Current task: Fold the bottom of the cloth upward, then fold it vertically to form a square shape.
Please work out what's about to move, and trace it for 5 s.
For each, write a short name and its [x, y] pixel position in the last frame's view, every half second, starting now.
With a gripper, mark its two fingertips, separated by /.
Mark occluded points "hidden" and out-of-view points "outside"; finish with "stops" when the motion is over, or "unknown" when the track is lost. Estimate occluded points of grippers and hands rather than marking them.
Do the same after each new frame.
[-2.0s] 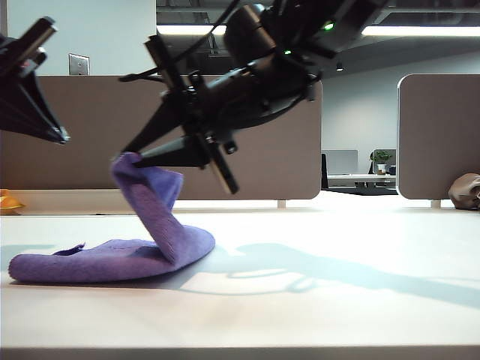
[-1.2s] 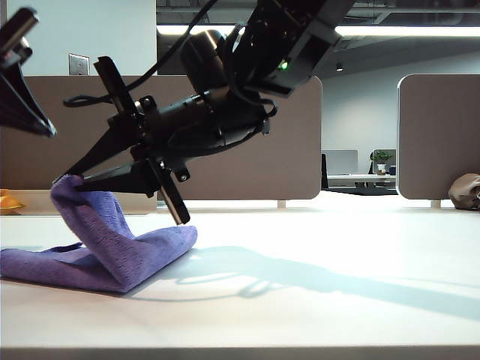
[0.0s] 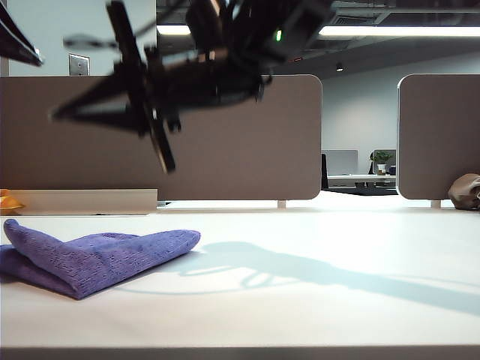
robot's left gripper: [40, 62]/[41, 61] outside outside outside outside outside outside outside outside outside outside
robot's right gripper: [43, 100]/[45, 105] [156, 69]/[159, 72] outside outside outside outside [366, 60]/[370, 62] [372, 129]/[375, 131] [404, 163]/[407, 163] stops

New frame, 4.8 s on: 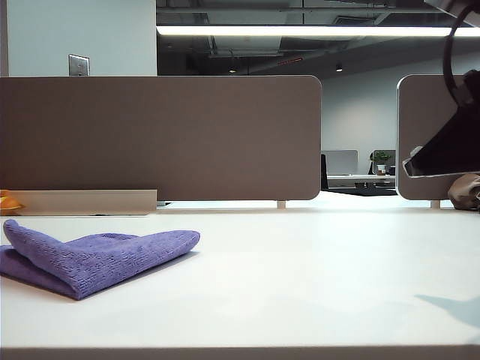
robot's right gripper: [404, 163]/[408, 163] [404, 164]/[407, 164] [408, 128]/[411, 129] [414, 127]/[418, 128] [425, 183]/[429, 184] [443, 147]/[446, 148] outside outside outside outside outside

